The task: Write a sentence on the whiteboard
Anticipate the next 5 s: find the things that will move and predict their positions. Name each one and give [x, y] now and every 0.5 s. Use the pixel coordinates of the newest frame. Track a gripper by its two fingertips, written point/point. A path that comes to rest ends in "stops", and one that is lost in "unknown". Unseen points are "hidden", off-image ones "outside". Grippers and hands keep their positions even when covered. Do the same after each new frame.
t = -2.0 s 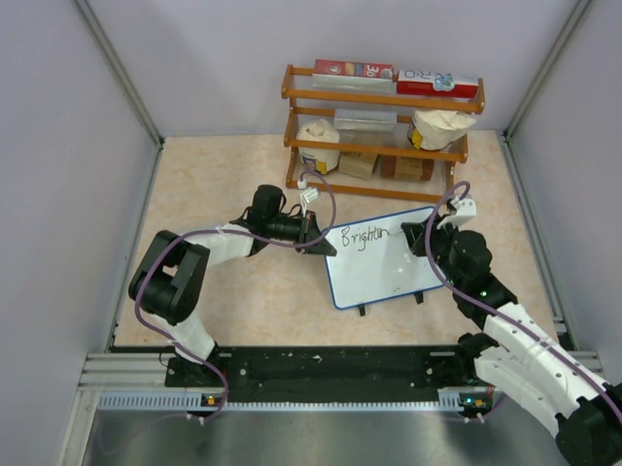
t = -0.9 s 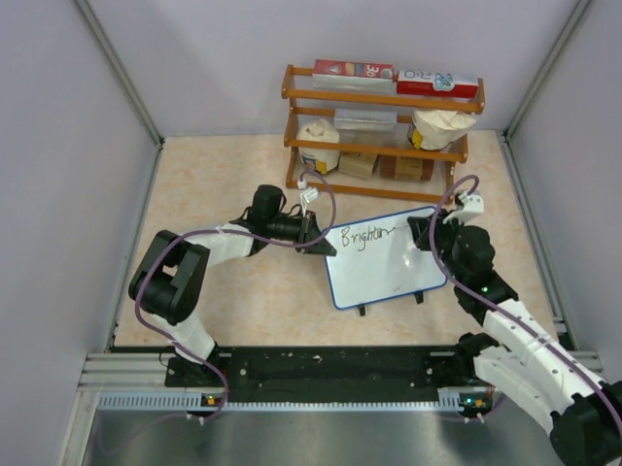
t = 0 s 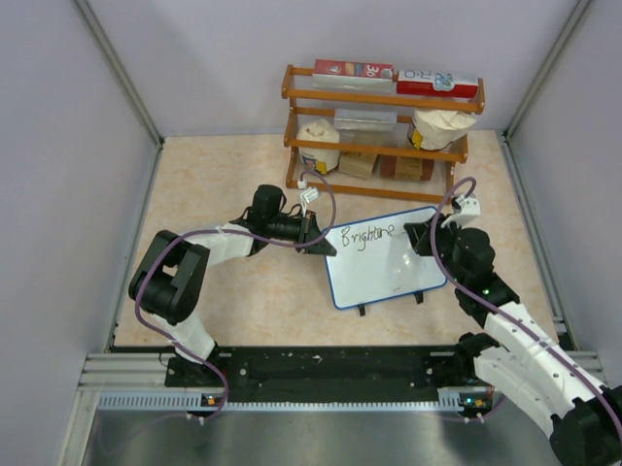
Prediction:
whiteboard marker: [412, 229] [414, 230] [418, 226] [423, 221] [422, 219] [421, 218] [420, 222] [420, 226] [420, 228] [421, 228] [425, 221]
robot's right gripper: [408, 224]/[410, 224] [410, 224]/[412, 224] [415, 221]/[416, 221] [420, 214]/[422, 214] [418, 212]/[420, 212] [417, 212]/[418, 212] [414, 217]/[416, 217] [416, 221]/[418, 221] [414, 224]/[416, 224] [416, 222]/[417, 222] [423, 213]/[425, 213]

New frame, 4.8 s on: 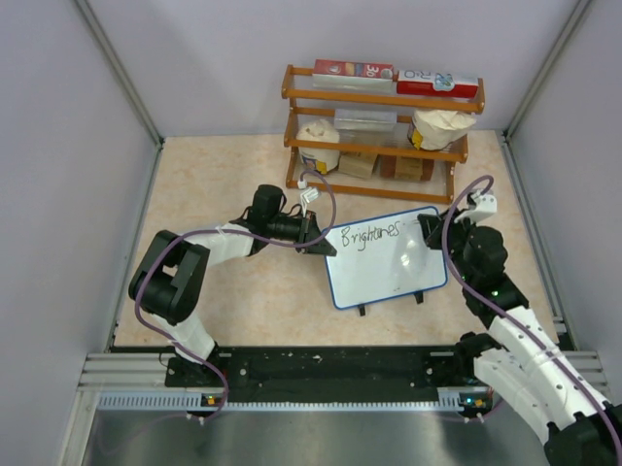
whiteboard marker: [426, 221] [425, 220] [424, 219] [424, 222] [425, 225] [425, 227] [419, 230] [411, 232] stops
robot's right gripper: [422, 215]/[424, 215] [422, 214]/[424, 214] [419, 214]/[421, 214] [420, 217]/[422, 217] [422, 220]/[424, 220] [419, 222]/[421, 222] [420, 221]/[422, 221] [401, 229]/[402, 229] [400, 226]/[402, 226] stops

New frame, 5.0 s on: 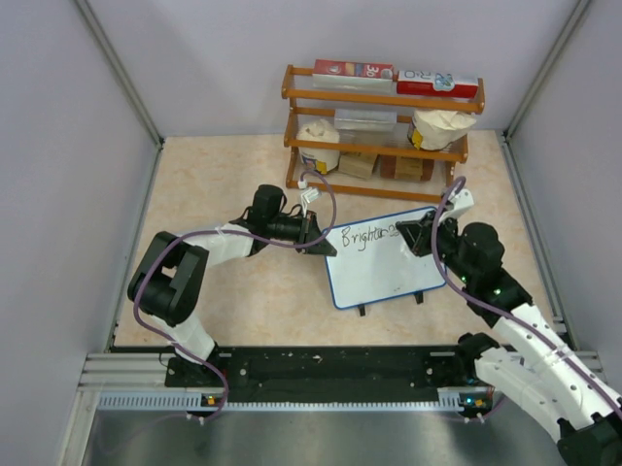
whiteboard marker: [407, 229] [409, 227] [423, 225] [431, 223] [431, 220] [431, 218] [431, 221] [430, 226] [430, 222] [432, 218] [433, 216]
robot's right gripper: [399, 223]/[401, 222] [384, 226]/[386, 225] [429, 210]/[431, 210] [428, 219]/[430, 219] [426, 215]/[428, 215] [428, 213]/[430, 213] [427, 216]/[429, 217] [426, 222]/[427, 222] [427, 220]/[429, 220] [428, 213]/[430, 214] [429, 210]/[430, 211]

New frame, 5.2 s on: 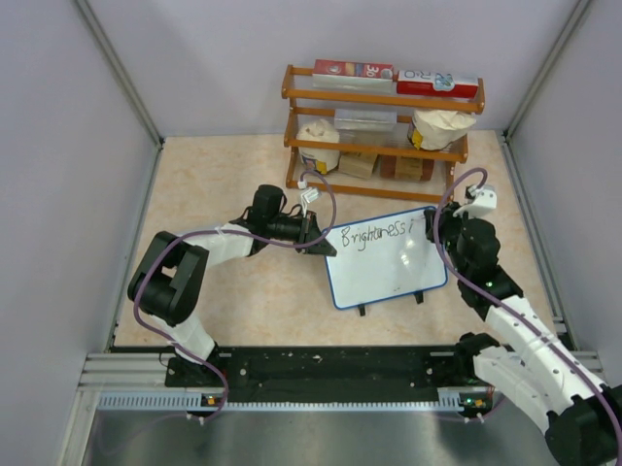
robot's right gripper: [429, 210]/[431, 210] [434, 209]/[436, 209] [432, 216]/[433, 216] stops

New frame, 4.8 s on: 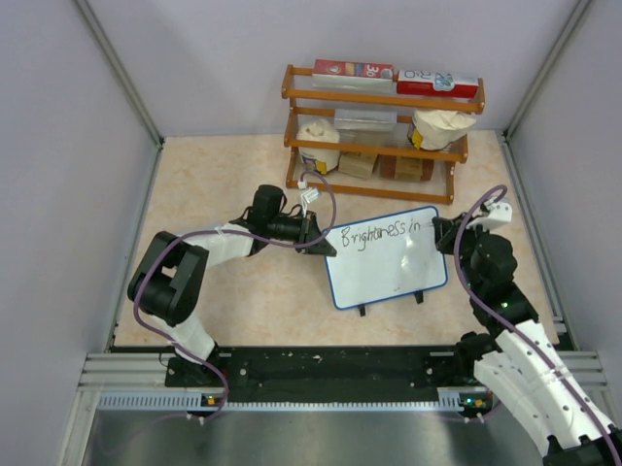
whiteboard marker: [441, 224] [434, 227] [408, 233] [387, 238] [375, 246] [365, 258] stops
robot's right gripper: [437, 218]/[439, 218] [429, 221]/[431, 221] [398, 230]/[399, 230] [378, 231]/[379, 230] [368, 239]/[369, 238] [354, 254]/[355, 253] [356, 259]/[357, 258] [355, 259]/[357, 258] stops

